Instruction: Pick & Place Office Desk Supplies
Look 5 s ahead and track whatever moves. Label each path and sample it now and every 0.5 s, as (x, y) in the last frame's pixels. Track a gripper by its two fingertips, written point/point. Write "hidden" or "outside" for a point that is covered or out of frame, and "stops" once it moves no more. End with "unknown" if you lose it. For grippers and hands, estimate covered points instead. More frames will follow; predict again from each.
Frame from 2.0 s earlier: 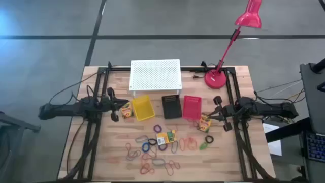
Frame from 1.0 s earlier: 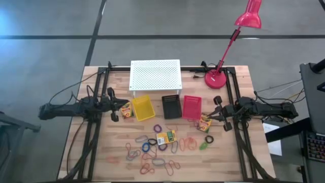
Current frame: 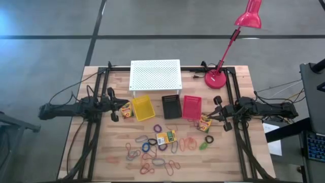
pink plastic basket: (192, 108) (192, 108) (192, 108) (192, 108) (192, 108) (192, 108) (192, 107) (182, 99) (169, 85) (169, 73) (170, 62)
robot's right gripper: (207, 118)/(207, 117) (210, 111)/(209, 110) (198, 111)/(198, 110) (202, 116)/(201, 111) (200, 111)/(197, 107) (204, 110)/(200, 108) (200, 111)/(199, 110) (194, 112)/(194, 111) (172, 83)/(172, 83) (172, 71)/(172, 71) (171, 70)/(171, 70)

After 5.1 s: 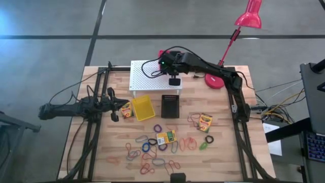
pink plastic basket: (170, 59) (169, 64) stops
black plastic basket: (170, 107) (170, 107) (170, 107) (170, 107) (170, 107) (170, 107) (170, 107) (169, 107) (165, 109) (163, 105) (166, 92)
robot's right gripper: (171, 70)/(171, 70) (169, 72)/(169, 70) (165, 71)/(165, 70) (165, 72)/(165, 71) (164, 73)/(165, 69) (184, 105)/(183, 102) (181, 109)/(178, 106) (179, 108)/(176, 106) (174, 114)/(174, 114) (168, 99)/(168, 99) (171, 87)/(171, 87)

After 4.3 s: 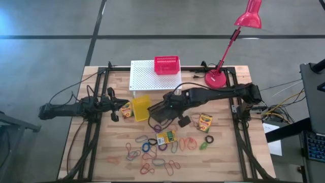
black plastic basket: (161, 111) (164, 98) (168, 85) (168, 79) stops
robot's left gripper: (128, 101)/(128, 101) (128, 101)/(128, 101) (128, 101)/(129, 102) (128, 101)/(128, 101) (128, 101)/(128, 102) (129, 101)/(129, 102) (128, 101)/(129, 102) (128, 101)/(129, 102) (128, 101)/(129, 101) (123, 100)/(122, 100) (132, 110)/(132, 111)
robot's right gripper: (169, 113)/(169, 113) (171, 89)/(171, 89) (173, 87)/(173, 86) (169, 87)/(170, 84) (179, 84)/(180, 80) (185, 83)/(186, 82) (185, 85)/(185, 84) (190, 101)/(190, 101) (177, 121)/(177, 120) (174, 141)/(174, 140) (175, 147)/(175, 145)

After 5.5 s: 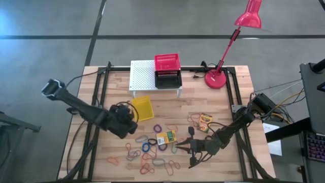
yellow plastic basket: (143, 108) (143, 108) (143, 108) (144, 111) (144, 111) (144, 111) (145, 112) (145, 113) (148, 117) (146, 106) (139, 79)
robot's left gripper: (132, 114)/(134, 116) (132, 111)/(138, 114) (135, 113)/(137, 113) (137, 116)/(137, 116) (134, 112)/(135, 113) (133, 110)/(138, 112) (137, 110)/(138, 111) (136, 110)/(140, 112) (140, 114)/(141, 115) (141, 111)/(141, 111) (128, 76)/(128, 76)

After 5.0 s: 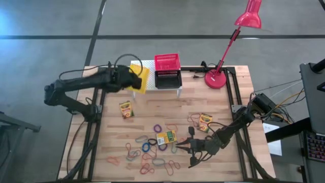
yellow plastic basket: (139, 79) (141, 72) (143, 72) stops
robot's left gripper: (128, 76)/(128, 76) (131, 71)/(132, 71) (134, 70)/(135, 70) (132, 69)/(137, 69) (124, 77)/(126, 78) (132, 76)/(133, 76) (134, 73)/(134, 74) (134, 72)/(135, 73) (135, 69)/(135, 70) (141, 91)/(141, 91) (148, 128)/(148, 128)
robot's right gripper: (176, 146)/(175, 145) (176, 146)/(175, 145) (176, 146)/(175, 145) (176, 146)/(175, 145) (175, 147)/(175, 145) (175, 147)/(175, 145) (175, 146)/(175, 145) (175, 145)/(175, 144) (175, 145)/(175, 144) (178, 140)/(178, 139) (191, 133)/(191, 131)

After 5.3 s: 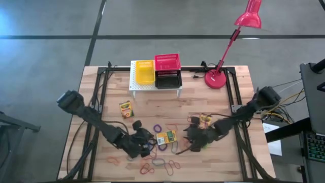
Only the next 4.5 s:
yellow crayon box: (166, 137) (166, 137) (165, 135) (166, 136) (167, 136) (167, 136) (168, 136) (169, 135) (170, 117) (173, 77)
robot's left gripper: (154, 135)/(154, 135) (155, 133)/(156, 134) (156, 133)/(156, 133) (162, 133)/(163, 137) (167, 134)/(167, 141) (167, 135)/(167, 136) (168, 135)/(168, 137) (169, 134)/(169, 136) (157, 120)/(157, 124) (143, 97)/(146, 100)
robot's right gripper: (183, 137)/(183, 131) (176, 138)/(173, 134) (172, 137)/(171, 137) (174, 140)/(174, 140) (173, 138)/(172, 137) (173, 137)/(172, 135) (176, 139)/(175, 132) (172, 138)/(172, 136) (174, 126)/(174, 126) (181, 71)/(181, 71)

